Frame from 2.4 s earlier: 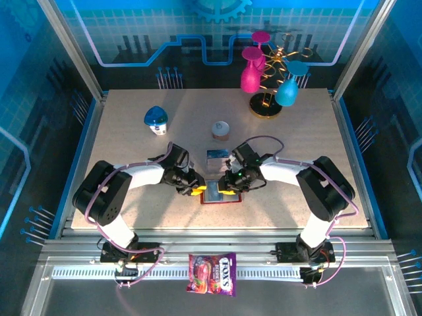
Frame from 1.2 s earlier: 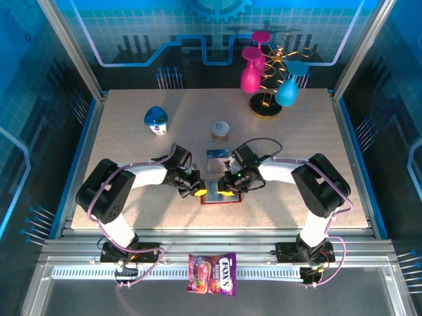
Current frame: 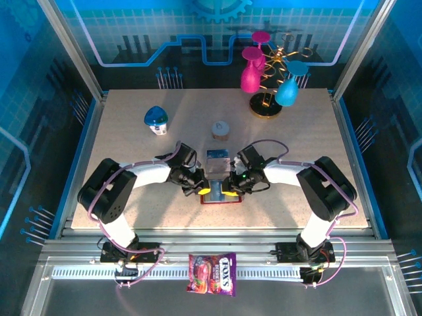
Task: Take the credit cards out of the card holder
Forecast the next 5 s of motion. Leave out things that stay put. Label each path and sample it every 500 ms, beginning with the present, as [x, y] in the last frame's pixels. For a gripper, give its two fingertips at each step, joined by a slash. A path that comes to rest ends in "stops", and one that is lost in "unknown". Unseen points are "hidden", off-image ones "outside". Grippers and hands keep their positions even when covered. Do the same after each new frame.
robot's right gripper: [222, 192]/[226, 193] [222, 192]/[226, 193] [222, 191]/[225, 193] [221, 191]/[223, 193] [222, 191]/[224, 192] [229, 191]/[230, 192] [231, 191]/[232, 191] [221, 191]/[223, 192] [219, 191]/[223, 193] [220, 191]/[225, 193] [223, 190]/[227, 192]

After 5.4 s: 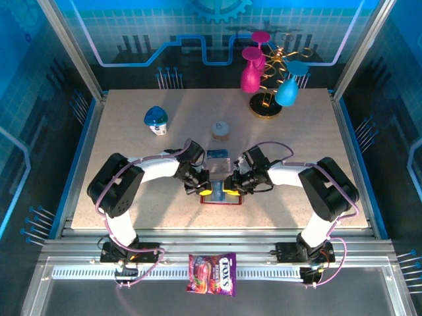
blue credit card: [219, 191] [219, 191] [219, 191] [220, 191] [224, 191] [227, 191] [228, 191] [228, 191] [228, 190] [229, 182] [230, 169]
robot's left gripper: [210, 193]/[210, 193] [210, 193]/[210, 193] [210, 193]/[210, 193] [210, 193]/[210, 193] [211, 193]/[211, 193] [211, 193]/[211, 193] [211, 193]/[211, 193] [211, 193]/[211, 193] [211, 193]/[211, 193] [214, 180]/[214, 180] [202, 164]/[203, 164]
robot's right gripper: [223, 190]/[227, 192] [222, 189]/[226, 191] [222, 190]/[225, 191] [223, 190]/[225, 191] [231, 190]/[231, 190] [234, 189]/[235, 190] [234, 188]/[235, 189] [230, 188]/[232, 189] [230, 189]/[231, 189] [232, 181]/[233, 181] [233, 168]/[233, 167]

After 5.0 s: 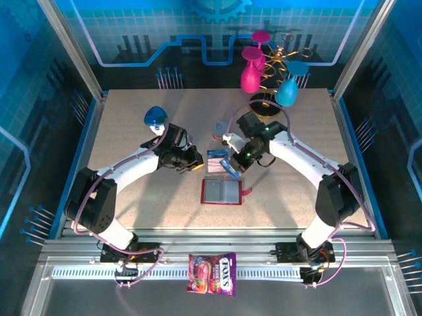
blue credit card: [230, 169] [226, 155] [222, 150] [219, 151] [219, 154] stops
robot's left gripper: [202, 164]/[203, 164] [197, 162]/[198, 162] [194, 160]/[195, 159] [195, 160]/[196, 159] [196, 160]/[197, 160] [200, 166]/[201, 165] [205, 175]/[206, 175] [205, 184]/[205, 184] [202, 191]/[202, 190] stops
robot's right gripper: [233, 167]/[233, 167] [226, 151]/[227, 151] [223, 148]/[223, 147] [222, 151]/[222, 151] [220, 153]/[220, 149] [218, 151]/[219, 147] [217, 161]/[219, 159] [217, 174]/[218, 174] [211, 184]/[214, 185] [210, 188]/[216, 191] [210, 191]/[218, 193]

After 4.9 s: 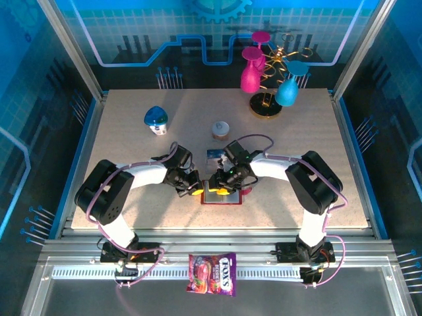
robot's left gripper: [202, 191]/[202, 191] [202, 192]/[202, 192] [202, 191]/[202, 191] [204, 185]/[207, 184] [206, 188]/[209, 186] [208, 189]/[212, 186] [211, 187]/[214, 185] [213, 185]/[216, 182] [222, 183]/[227, 180] [228, 186]/[234, 182] [229, 187]/[235, 183]
robot's right gripper: [210, 190]/[218, 193] [212, 190]/[220, 193] [214, 190]/[222, 193] [215, 189]/[221, 192] [216, 189]/[220, 192] [216, 189]/[220, 192] [216, 189]/[220, 192] [221, 184]/[226, 187] [235, 177]/[241, 180] [242, 176]/[248, 179] [242, 178]/[248, 181]

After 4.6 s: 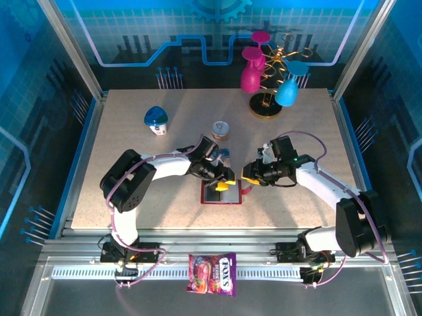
robot's left gripper: [228, 188]/[235, 184] [229, 187]/[235, 183] [220, 189]/[226, 184] [210, 188]/[214, 185] [210, 189]/[210, 189] [209, 191]/[209, 190] stops
robot's right gripper: [242, 176]/[248, 179] [242, 177]/[248, 181] [232, 183]/[237, 186] [220, 185]/[224, 187] [217, 188]/[220, 189] stops

